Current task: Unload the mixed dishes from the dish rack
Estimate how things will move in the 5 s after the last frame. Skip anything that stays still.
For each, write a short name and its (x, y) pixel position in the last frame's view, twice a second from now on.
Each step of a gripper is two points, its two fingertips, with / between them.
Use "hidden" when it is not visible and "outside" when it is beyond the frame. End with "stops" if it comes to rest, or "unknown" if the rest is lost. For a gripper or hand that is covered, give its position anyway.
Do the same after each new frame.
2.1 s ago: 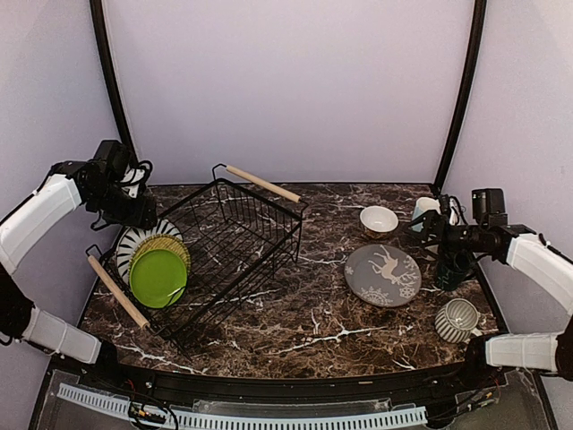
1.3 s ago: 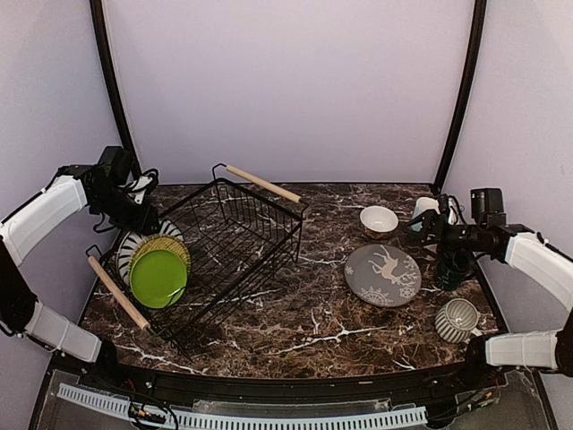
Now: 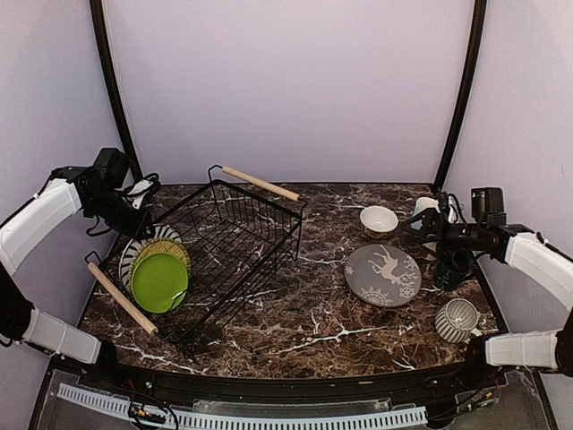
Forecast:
white plate with blue stripes: (151, 260) (150, 262) (149, 261) (149, 261) (150, 261) (150, 260) (147, 240) (146, 210) (173, 181) (224, 164) (273, 198)
robot's left gripper: (147, 232)/(153, 234) (145, 231)/(152, 233) (138, 230)/(153, 238) (145, 232)/(154, 238) (150, 234)/(152, 237) (148, 234)/(150, 236) (143, 213)/(146, 216) (136, 187)/(139, 189) (131, 142)/(134, 142) (188, 144)/(190, 144) (243, 179)/(244, 178)
robot's right gripper: (402, 226)/(417, 244) (402, 225)/(417, 243) (401, 226)/(416, 244) (398, 229)/(412, 247) (397, 228)/(411, 246) (397, 228)/(410, 246) (396, 227)/(410, 245) (393, 227)/(407, 244) (381, 219)/(397, 234) (337, 197)/(350, 208) (316, 200)/(326, 210)

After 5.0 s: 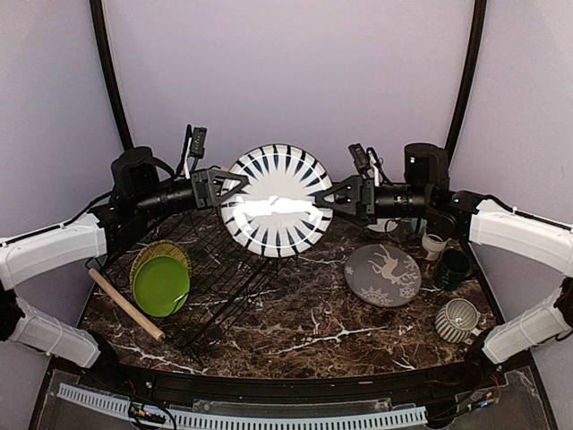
white plate with blue stripes: (277, 201) (290, 212) (333, 216) (375, 234) (388, 248) (391, 253) (388, 262) (386, 268) (386, 271) stops
robot's left gripper: (245, 179)/(246, 179) (258, 192)/(259, 191) (254, 186)/(261, 186) (244, 192)/(257, 196) (229, 191)/(248, 201) (225, 193)/(245, 205) (222, 192)/(243, 204) (222, 193)/(243, 205) (221, 192)/(243, 203) (214, 196)/(239, 207) (208, 200)/(234, 212)
robot's right gripper: (316, 201)/(326, 210) (320, 214)/(321, 215) (361, 220)/(362, 222) (408, 237)/(410, 239) (410, 248)/(412, 250) (414, 254)/(415, 256) (411, 262)/(413, 264) (405, 264)/(410, 272) (397, 269)/(412, 283) (395, 275)/(415, 288) (395, 274)/(418, 287)

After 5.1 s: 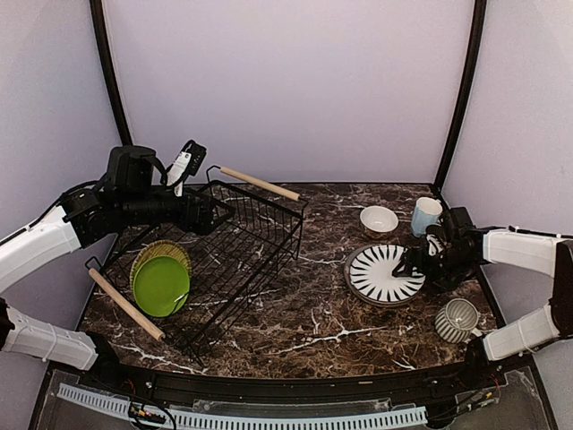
woven bamboo plate: (160, 272) (160, 272) (160, 272) (160, 272) (160, 272) (160, 272) (160, 272) (160, 271) (156, 263) (152, 253) (170, 227)
green plate: (161, 286) (161, 286) (161, 286) (161, 286) (161, 286) (161, 286) (161, 286) (163, 287) (171, 284) (177, 280) (177, 280)
robot's left gripper: (208, 199)/(234, 212) (206, 201)/(233, 213) (203, 203)/(231, 215) (174, 202)/(206, 214) (144, 226)/(168, 235) (153, 246)/(167, 251) (158, 248)/(165, 251) (161, 248)/(164, 250) (156, 242)/(159, 244) (147, 227)/(149, 229) (137, 197)/(139, 198)
robot's right gripper: (395, 273)/(418, 287) (391, 270)/(418, 282) (399, 274)/(427, 287) (392, 248)/(418, 260) (388, 236)/(410, 248) (388, 236)/(410, 246) (387, 239)/(409, 249) stops

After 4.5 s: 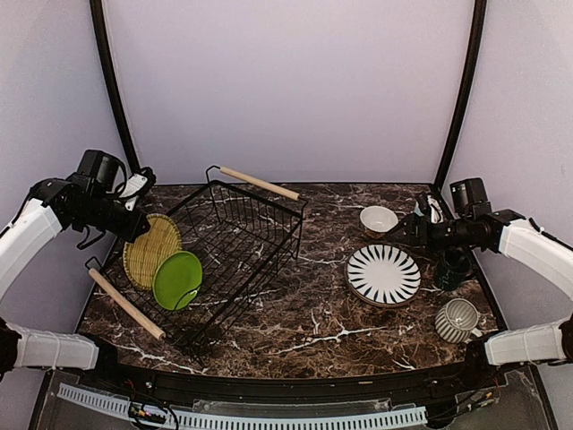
woven bamboo plate: (152, 252) (171, 225) (190, 198) (232, 209) (268, 231) (283, 241) (294, 242) (317, 238) (360, 252) (383, 260) (391, 263)
robot's left gripper: (146, 226)/(149, 227) (137, 195)/(138, 196) (158, 172)/(159, 172) (205, 184)/(206, 184) (247, 207)/(247, 207) (262, 218)/(263, 218) (263, 217)/(265, 217) (260, 212)/(266, 214) (250, 208)/(259, 215) (239, 207)/(254, 218) (231, 207)/(251, 221)
robot's right gripper: (386, 237)/(406, 249) (385, 235)/(406, 248) (383, 233)/(402, 246) (351, 224)/(364, 236) (320, 222)/(329, 232) (317, 226)/(319, 228) (319, 226)/(320, 227) (349, 224)/(350, 225) (393, 235)/(395, 236) (413, 253)/(414, 254) (420, 253)/(421, 254)

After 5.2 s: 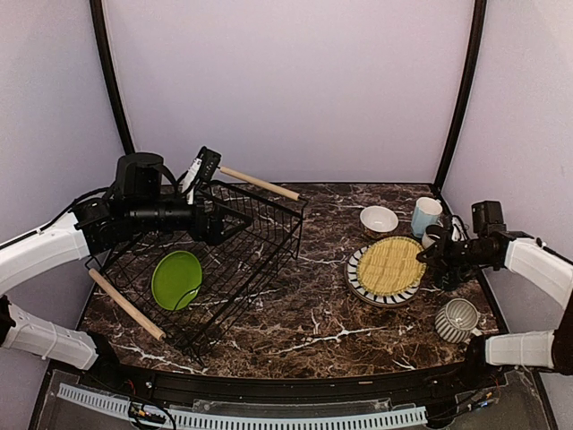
woven bamboo plate: (392, 266) (387, 271) (386, 273) (380, 276) stops
green plate: (176, 280) (176, 280) (176, 280) (176, 280) (176, 280) (176, 280) (176, 280) (176, 280) (176, 278) (178, 263) (190, 231)
robot's left gripper: (230, 207)/(251, 222) (228, 206)/(248, 221) (219, 206)/(243, 221) (209, 205)/(236, 221) (181, 212)/(211, 232) (154, 237)/(184, 256) (159, 249)/(179, 263) (169, 261)/(176, 266) (170, 260)/(172, 262) (166, 243)/(168, 244) (169, 213)/(171, 214)
robot's right gripper: (418, 257)/(419, 258) (413, 262)/(414, 263) (405, 260)/(418, 272) (400, 257)/(422, 269) (400, 242)/(425, 254) (399, 239)/(423, 251) (398, 238)/(422, 250) (397, 239)/(421, 251) (397, 239)/(421, 251) (398, 238)/(421, 250) (399, 227)/(421, 241)

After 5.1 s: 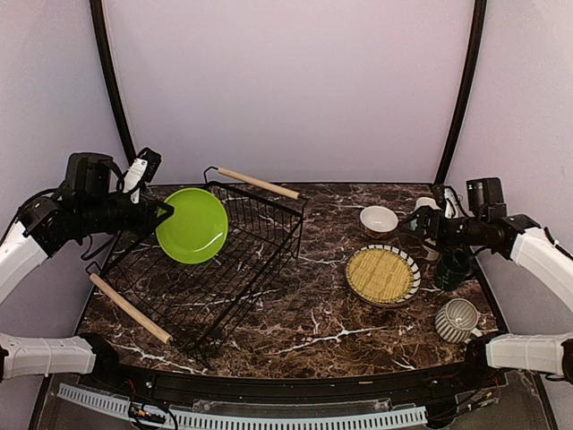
green plate: (192, 226) (235, 224) (277, 246) (291, 246) (295, 246) (313, 233) (353, 220) (381, 239) (384, 264) (383, 272) (384, 274)
robot's left gripper: (172, 210)/(173, 210) (211, 209)/(212, 209) (256, 228)/(257, 228) (269, 229)/(270, 230) (272, 230)/(275, 231) (259, 218)/(279, 225) (242, 202)/(266, 212) (239, 202)/(265, 213) (239, 202)/(265, 213) (239, 207)/(265, 218) (231, 201)/(259, 213)
robot's right gripper: (398, 226)/(419, 240) (379, 226)/(393, 238) (339, 237)/(347, 242) (318, 245)/(322, 246) (320, 245)/(321, 246) (332, 235)/(333, 235) (379, 215)/(380, 215) (403, 252)/(404, 253) (406, 269)/(407, 270) (398, 274)/(409, 281) (403, 243)/(429, 259)

